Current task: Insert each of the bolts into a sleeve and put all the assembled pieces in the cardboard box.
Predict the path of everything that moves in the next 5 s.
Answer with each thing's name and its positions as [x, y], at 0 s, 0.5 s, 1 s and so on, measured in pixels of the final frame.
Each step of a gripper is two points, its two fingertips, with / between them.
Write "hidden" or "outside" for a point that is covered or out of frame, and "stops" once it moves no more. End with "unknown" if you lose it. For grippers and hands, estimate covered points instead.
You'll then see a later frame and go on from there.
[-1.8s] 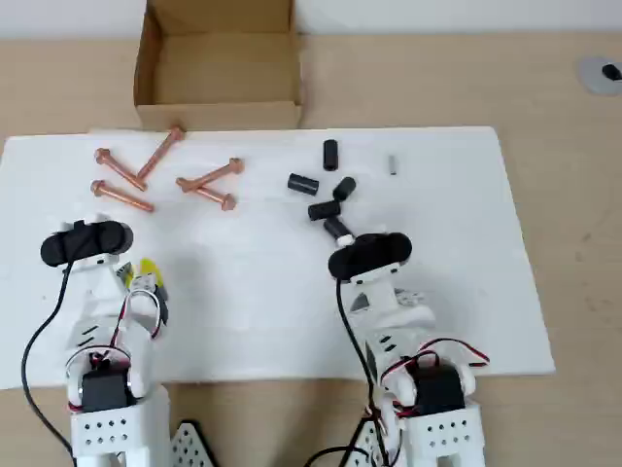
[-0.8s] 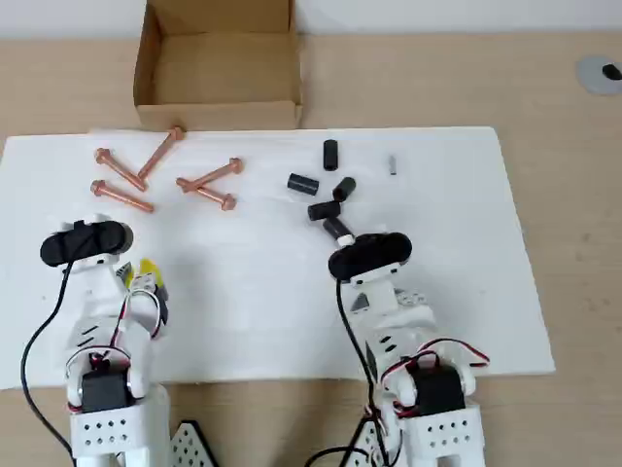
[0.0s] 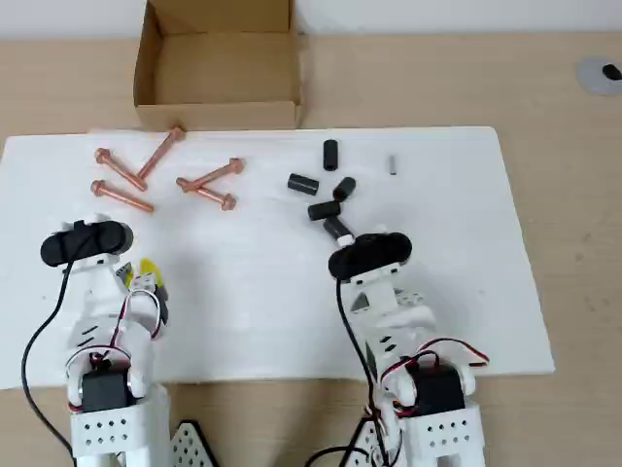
left gripper: [131, 263]/[145, 259] [131, 263]/[145, 259] [131, 263]/[145, 259] [131, 263]/[145, 259] [131, 263]/[145, 259] [116, 242]/[131, 239] [71, 225]/[111, 209] [60, 217]/[99, 189] [91, 217]/[114, 185] [104, 214]/[120, 184] [104, 209]/[118, 182]
right gripper: [358, 265]/[373, 261] [358, 265]/[373, 261] [358, 265]/[373, 261] [358, 265]/[373, 261] [354, 266]/[370, 261] [379, 260]/[396, 256] [378, 205]/[401, 197] [364, 197]/[400, 174] [350, 204]/[391, 177] [344, 207]/[387, 179] [344, 207]/[387, 179]

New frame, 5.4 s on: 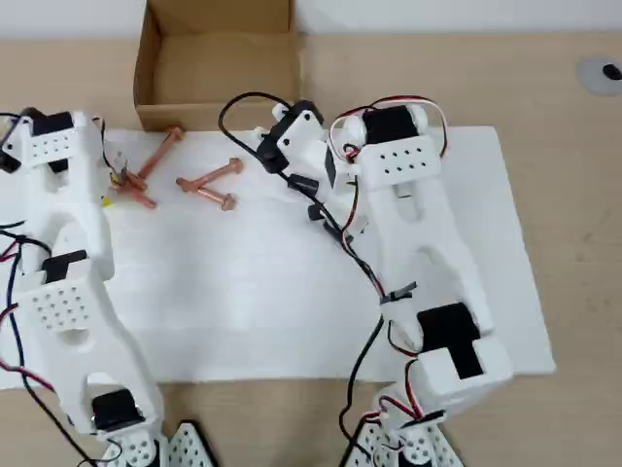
copper bolt: [127, 192] [126, 195] [120, 193] [104, 177] [103, 192] [102, 218] [93, 230] [93, 250] [94, 255] [94, 255] [99, 233]
black sleeve: [303, 184] [303, 184] [303, 184] [303, 184] [303, 184] hidden hidden hidden hidden [295, 165] [293, 116]
black sleeve: [338, 231] [338, 231] [338, 231] [338, 231] [338, 231] hidden hidden [349, 226] [353, 220] stops
left gripper: [103, 204]/[116, 181] [105, 203]/[115, 187] [103, 194]/[111, 184] [87, 170]/[96, 161] [87, 179]/[96, 170] [86, 206]/[97, 198] [77, 219]/[93, 209] [76, 237]/[92, 226] [75, 242]/[92, 231] [73, 243]/[90, 232] [75, 225]/[94, 211]
right gripper: [344, 207]/[387, 179] [344, 208]/[387, 179] [344, 206]/[387, 179] [337, 198]/[379, 171] [313, 194]/[348, 161] [304, 195]/[326, 159] [300, 201]/[320, 165] [298, 206]/[313, 174] [296, 207]/[306, 184] [293, 174]/[301, 156] [287, 146]/[298, 129]

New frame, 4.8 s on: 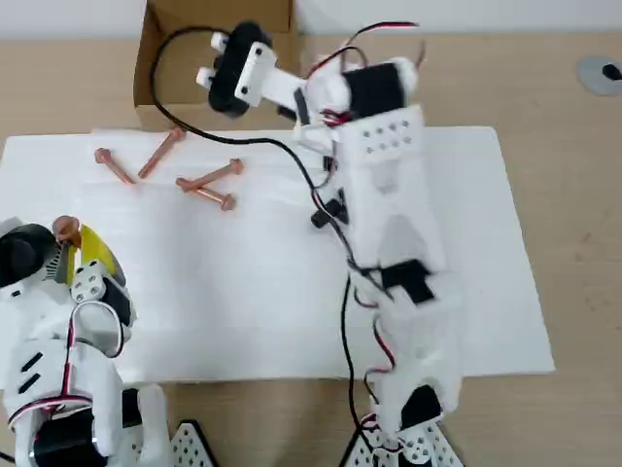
copper bolt: [88, 251] [116, 207] [161, 197] [183, 202] [212, 211] [218, 222] [218, 226] [223, 230] [236, 246] hidden hidden
black sleeve: [293, 116] hidden [263, 211] [258, 226] [240, 258] [243, 260] [243, 261] [244, 261] [245, 258] [252, 255] [265, 204]
left gripper: [66, 240]/[83, 227] [89, 202]/[111, 188] [132, 191]/[159, 177] [153, 196]/[184, 182] [184, 200]/[215, 190] [192, 205]/[223, 198] [193, 210]/[222, 203] [197, 214]/[225, 207] [211, 230]/[244, 226] [202, 239]/[244, 237] [158, 236]/[200, 230]
right gripper: [292, 126]/[300, 107] [280, 175]/[295, 161] [261, 210]/[280, 195] [248, 234]/[268, 218] [231, 270]/[249, 249] [232, 271]/[252, 250] [232, 271]/[252, 250] [233, 272]/[252, 251] [236, 269]/[256, 248] [241, 260]/[259, 241] [251, 201]/[270, 186]

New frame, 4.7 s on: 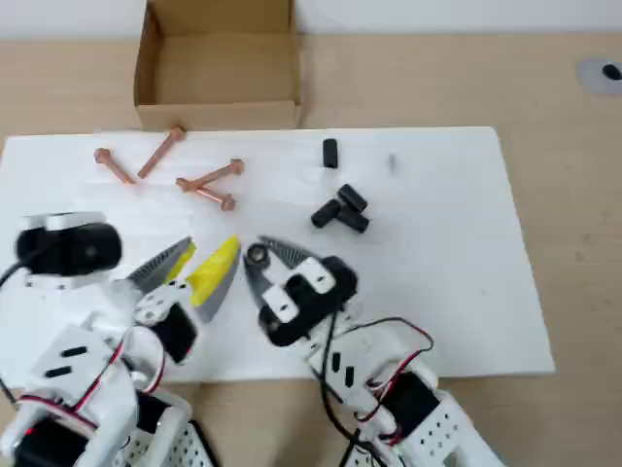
copper bolt: hidden hidden [310, 304] [310, 304] [310, 304] [310, 304] [310, 304] [310, 304] [301, 283] [251, 193] [172, 225]
black sleeve: [258, 256] [270, 169] [278, 117] hidden hidden hidden hidden hidden [456, 209] stops
left gripper: [191, 238]/[236, 235] [137, 234]/[177, 226] [121, 240]/[152, 233] [177, 264]/[209, 273] [240, 284]/[276, 314] [275, 289]/[291, 322] [293, 291]/[301, 319] [303, 295]/[306, 321] [296, 278]/[299, 295] [243, 188]/[254, 202] [167, 219]/[174, 235]
right gripper: [244, 256]/[260, 237] [255, 165]/[276, 151] [270, 139]/[292, 128] [310, 197]/[332, 188] [360, 221]/[382, 212] [377, 220]/[399, 212] [390, 212]/[412, 206] [405, 209]/[428, 204] [444, 202]/[467, 200] [445, 201]/[468, 200] [449, 195]/[471, 196]

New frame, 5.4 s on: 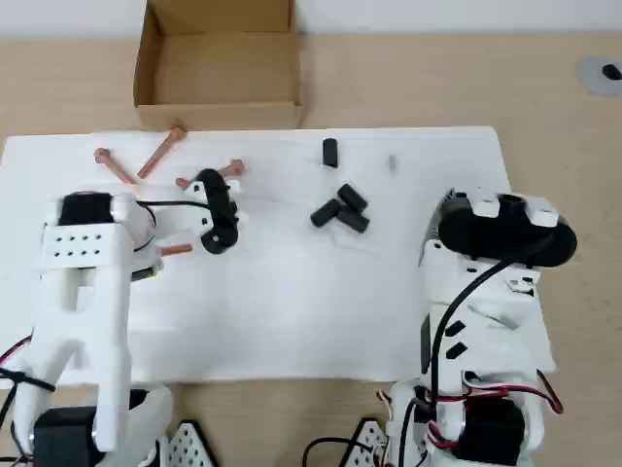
copper bolt: [156, 254] [169, 247] [174, 257] [174, 257] [173, 253] [174, 262] [154, 255] [119, 233] [78, 193] [129, 185] [213, 193]
black sleeve: [460, 204] [457, 205] [457, 205] [457, 205] [457, 205] [457, 205] [456, 205] [454, 204] [348, 200] [262, 230] [253, 241]
left gripper: [150, 249]/[154, 270] [157, 236]/[166, 258] [134, 260]/[150, 240] [133, 292]/[142, 231] [152, 280]/[154, 243] [159, 272]/[161, 252] [141, 258]/[148, 243] [104, 231]/[116, 220] [64, 159]/[80, 145] [120, 174]/[141, 171] [194, 176]/[219, 173]
right gripper: [450, 193]/[472, 195] [449, 194]/[471, 196] [448, 194]/[470, 196] [448, 194]/[470, 196] [448, 194]/[470, 196] [448, 194]/[470, 196] [447, 193]/[469, 195] [444, 193]/[466, 195] [331, 193]/[355, 179] [246, 224]/[265, 206] [238, 242]/[258, 219]

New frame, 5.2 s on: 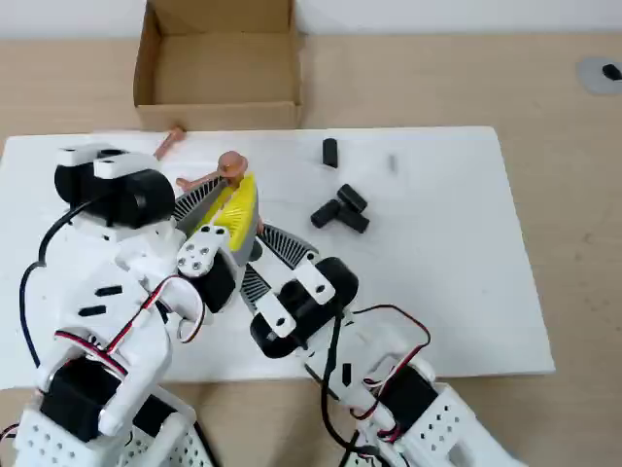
copper bolt: [246, 197] [225, 191] [222, 194] [218, 198] [221, 206] [216, 207] [214, 207] [220, 208] [226, 210] [221, 208] [215, 205]
left gripper: [224, 176]/[251, 174] [204, 173]/[228, 169] [197, 180]/[224, 172] [191, 187]/[220, 176] [195, 194]/[224, 186] [190, 194]/[221, 190] [188, 193]/[217, 187] [195, 193]/[223, 188] [200, 194]/[230, 189] [196, 192]/[224, 187] [191, 190]/[218, 185]

